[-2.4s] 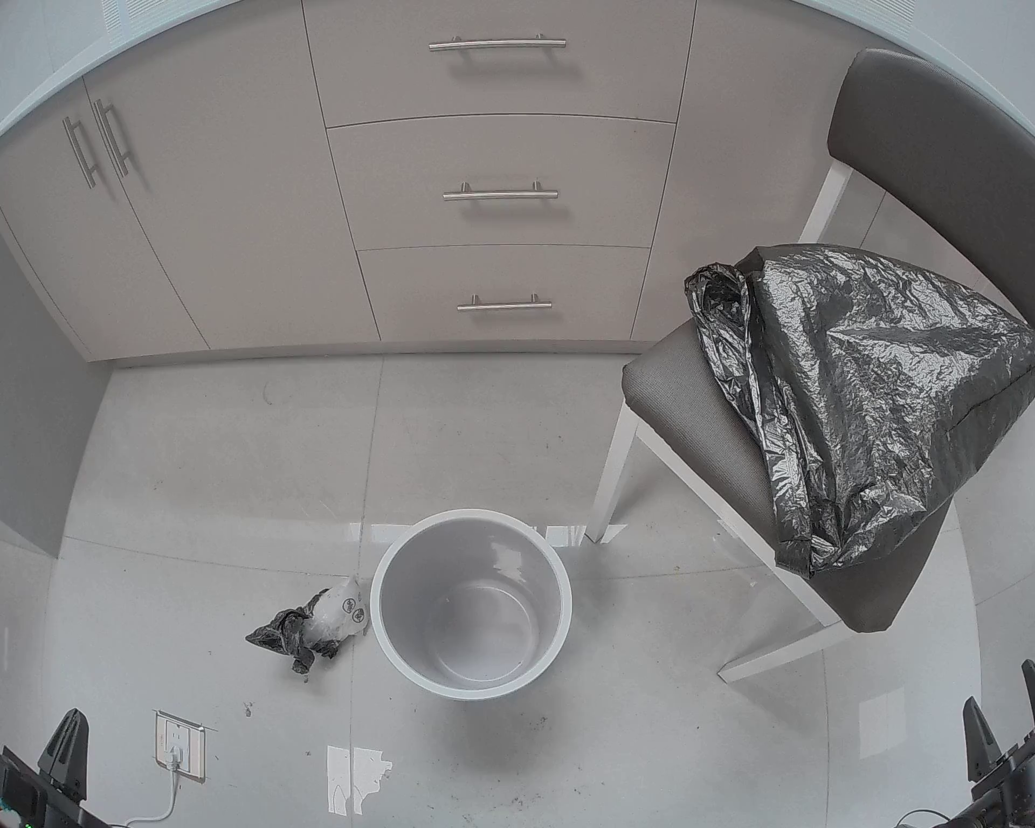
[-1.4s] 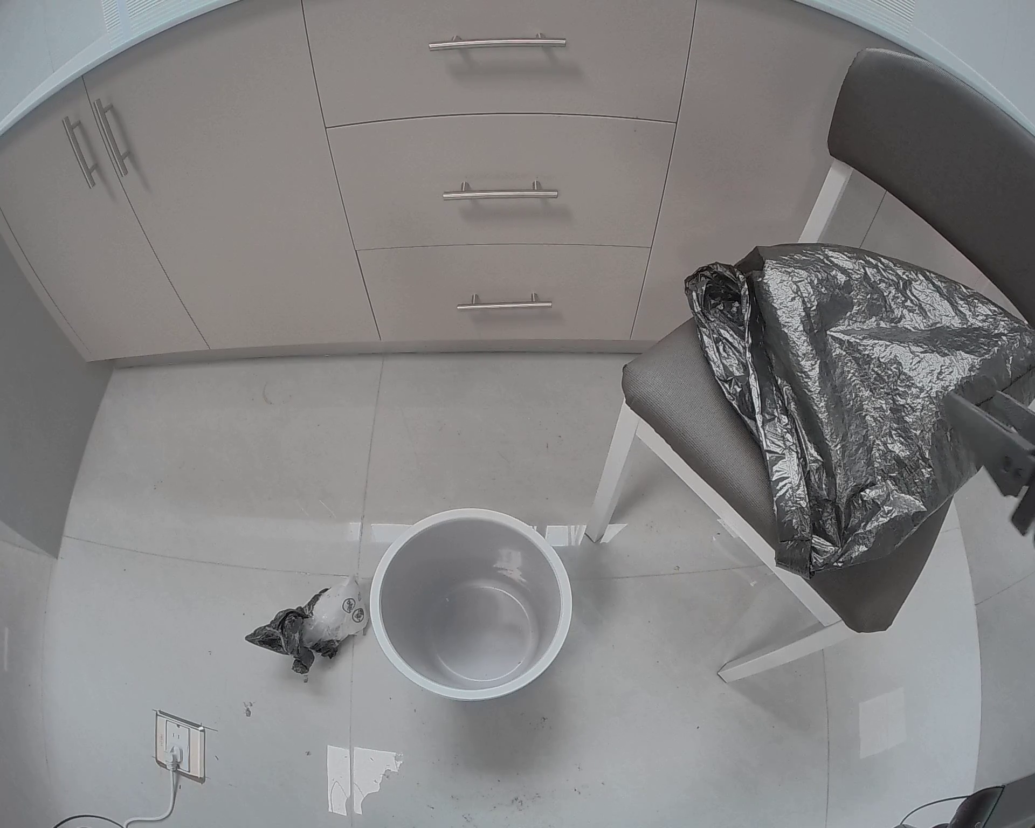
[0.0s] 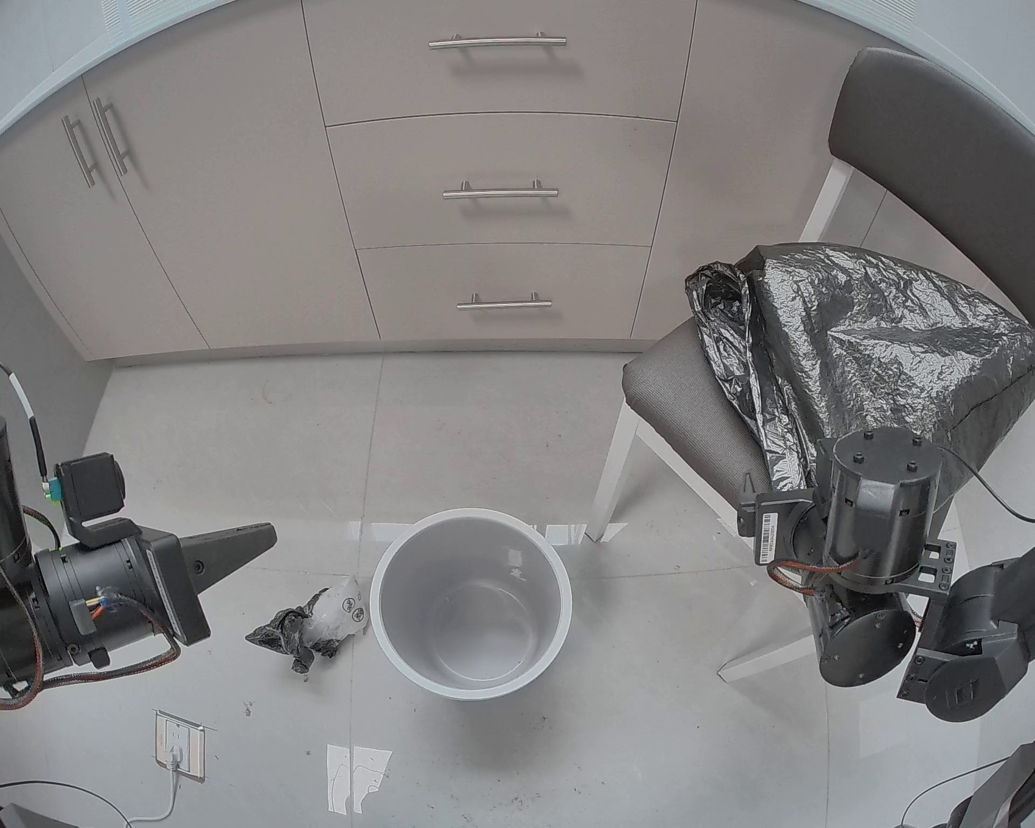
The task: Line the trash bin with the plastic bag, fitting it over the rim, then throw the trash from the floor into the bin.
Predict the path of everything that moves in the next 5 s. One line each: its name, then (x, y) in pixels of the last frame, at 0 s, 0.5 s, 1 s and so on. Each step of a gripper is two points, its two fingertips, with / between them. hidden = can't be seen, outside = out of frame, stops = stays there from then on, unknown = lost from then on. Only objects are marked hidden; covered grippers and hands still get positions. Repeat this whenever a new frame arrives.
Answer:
robot's right gripper: (755, 464)/(859, 456) (769, 479)/(868, 470) (740, 362)/(848, 368) (712, 236)/(815, 250) (725, 194)/(820, 205) (692, 215)/(786, 220) (624, 230)/(727, 228) (685, 246)/(774, 247) (720, 251)/(804, 255) (731, 268)/(813, 271) (731, 292)/(810, 292)

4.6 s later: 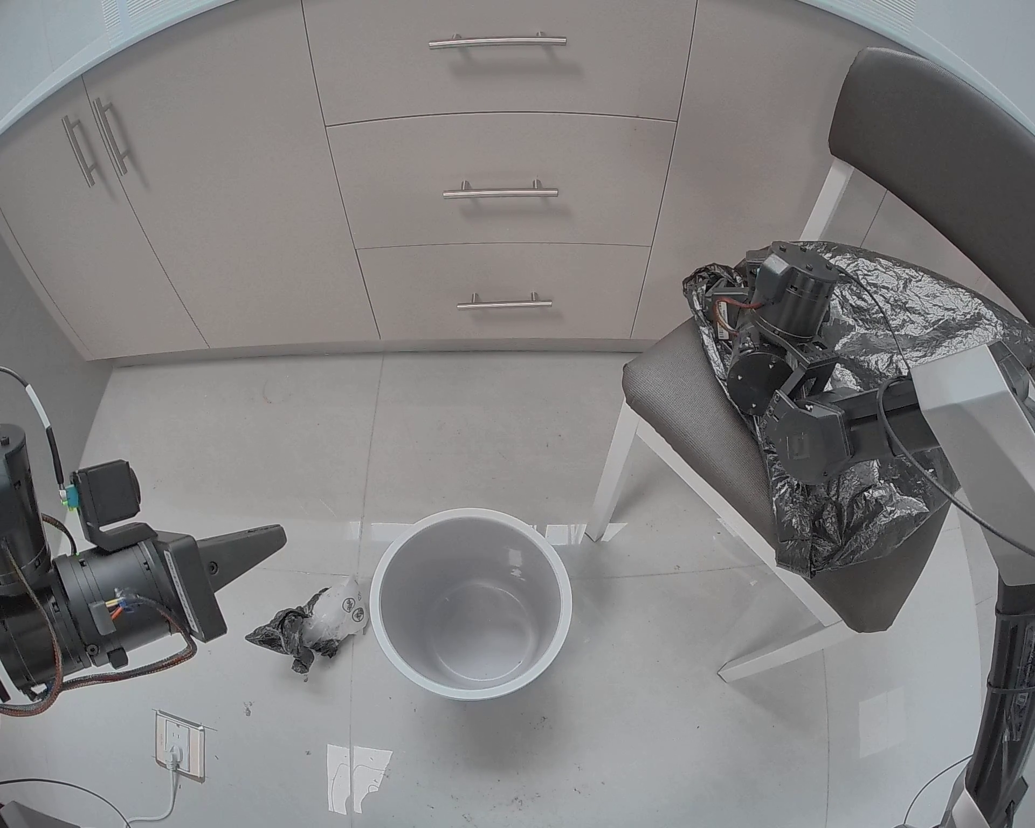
black plastic bag: (856, 383) (856, 379) (862, 377) (869, 369) (845, 384) (810, 408) (736, 384) (681, 369) (634, 333) (582, 317) (575, 320)
robot's left gripper: (278, 534)/(281, 534) (284, 538)/(286, 538) (286, 540)/(289, 540) (286, 540)/(289, 540) (286, 540)/(288, 540) (290, 543)/(292, 543) (300, 509)/(303, 508) (321, 507)/(326, 507) (360, 575)/(447, 605) (431, 557)/(527, 585) (452, 525)/(554, 529)
robot's right gripper: (730, 277)/(811, 278) (735, 292)/(807, 292) (772, 282)/(775, 282) (805, 265)/(808, 266) (724, 276)/(727, 278) (726, 321)/(727, 324) (722, 300)/(722, 305) (699, 232)/(700, 238) (611, 165)/(612, 172) (564, 142)/(566, 149) (528, 131)/(531, 138)

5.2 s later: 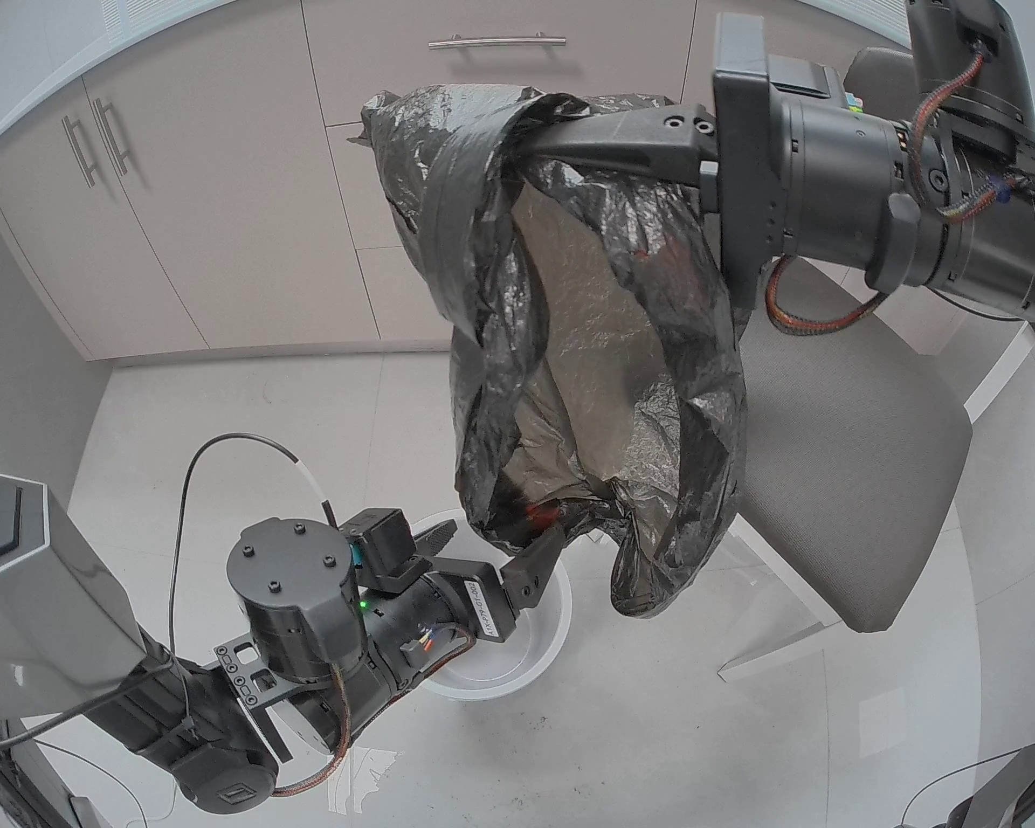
black plastic bag: (572, 322) (558, 319) (551, 328) (518, 374) (485, 420) (404, 437) (369, 458) (388, 523) (401, 576) (420, 585) (436, 567)
robot's left gripper: (454, 526)/(557, 529) (449, 501)/(557, 510) (491, 502)/(499, 503) (466, 505)/(471, 505) (348, 511)/(353, 512) (218, 485)/(221, 486) (176, 475)/(178, 476) (222, 510)/(225, 511) (280, 602)/(283, 604) (321, 587)/(324, 589) (335, 587)/(338, 588)
robot's right gripper: (523, 128)/(526, 136) (524, 129)/(527, 136) (520, 139)/(524, 146) (541, 205)/(545, 210) (572, 302)/(577, 305) (523, 336)/(528, 338) (502, 450)/(507, 450) (463, 601)/(468, 600) (447, 642)/(452, 642) (452, 636)/(456, 636) (466, 597)/(470, 597)

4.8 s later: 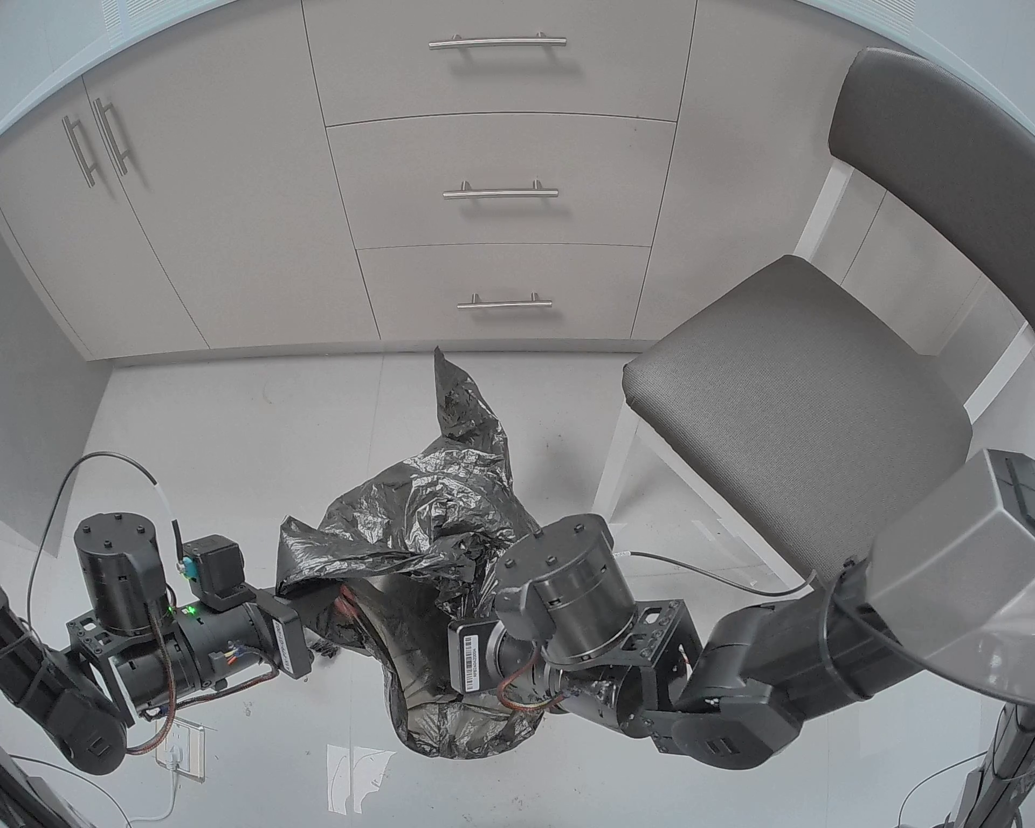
black plastic bag: (435, 569) (437, 564) (446, 572) (454, 578) (462, 583) stops
robot's left gripper: (334, 583)/(337, 584) (341, 588)/(344, 589) (358, 632)/(361, 633) (383, 672)/(386, 673) (401, 660)/(404, 661) (409, 661)/(412, 662) (408, 659)/(411, 661) (409, 657)/(412, 658) stops
robot's right gripper: (462, 614)/(466, 614) (473, 577)/(477, 576) (507, 540)/(511, 540) (529, 515)/(533, 515) (531, 502)/(535, 502) (544, 490)/(548, 489) (512, 502)/(592, 494) (543, 535)/(628, 517) (498, 602)/(588, 580) (406, 618)/(501, 612) (405, 603)/(496, 602)

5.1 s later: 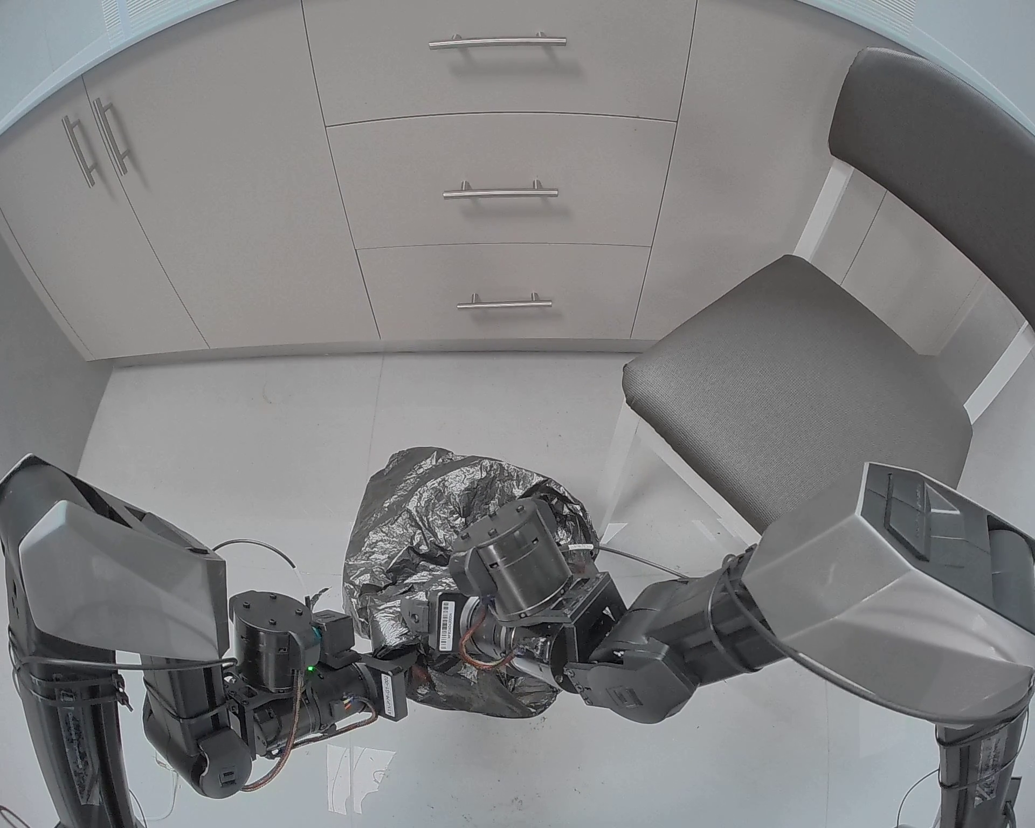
robot's left gripper: (411, 652)/(414, 653) (410, 653)/(413, 654) (406, 653)/(409, 654) (406, 659)/(409, 660) (370, 646)/(446, 663) (333, 574)/(399, 561) (310, 517)/(357, 489) (347, 518)/(384, 484) (351, 490)/(385, 448) (355, 471)/(389, 430) (362, 469)/(396, 429)
robot's right gripper: (404, 596)/(495, 596) (419, 588)/(483, 589) (453, 583)/(457, 583) (467, 582)/(471, 582) (468, 573)/(472, 573) (478, 562)/(482, 562) (486, 569)/(490, 569) (476, 608)/(480, 607) (469, 617)/(473, 616) (457, 630)/(461, 629) (458, 638)/(462, 636)

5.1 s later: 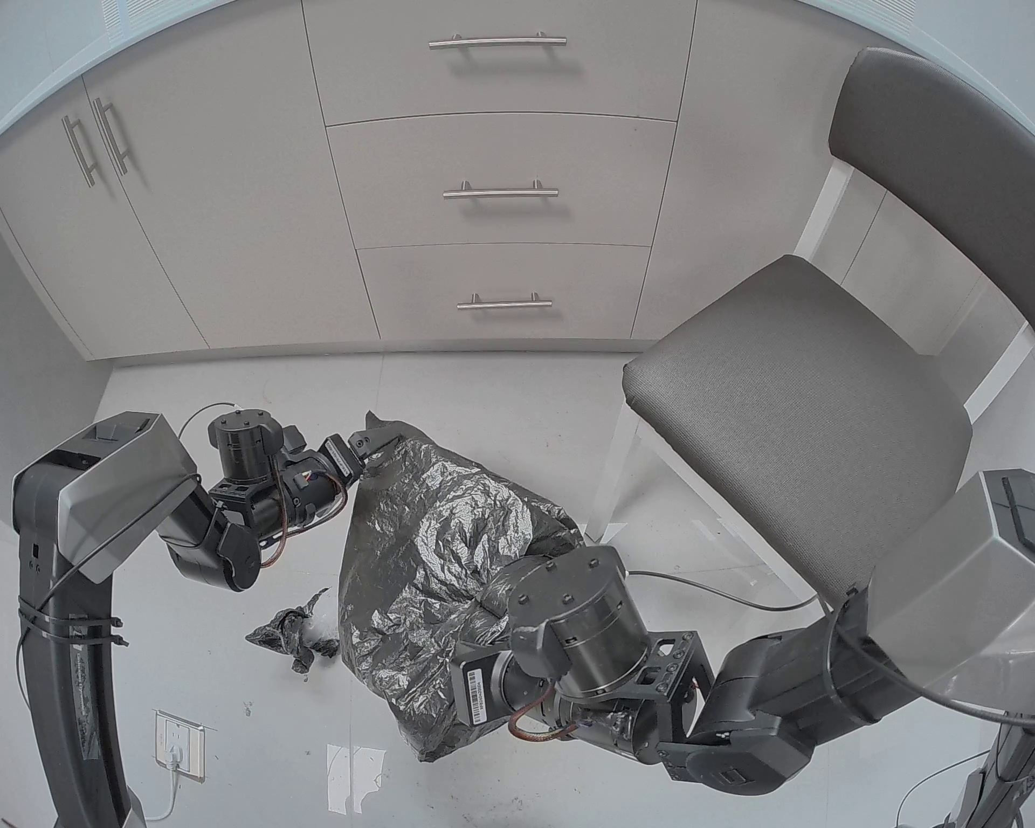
black plastic bag: (454, 589) (454, 591) (454, 592) (458, 596) (465, 608) (470, 616) (474, 620) (478, 623) stops
robot's left gripper: (362, 469)/(396, 430) (372, 459)/(406, 420) (383, 452)/(403, 430) (397, 459)/(399, 458) (453, 491)/(455, 490) (475, 519)/(478, 518) (487, 556)/(489, 555) (491, 568)/(492, 568) (498, 570)/(500, 569) (497, 575)/(499, 575) (472, 582)/(525, 573)

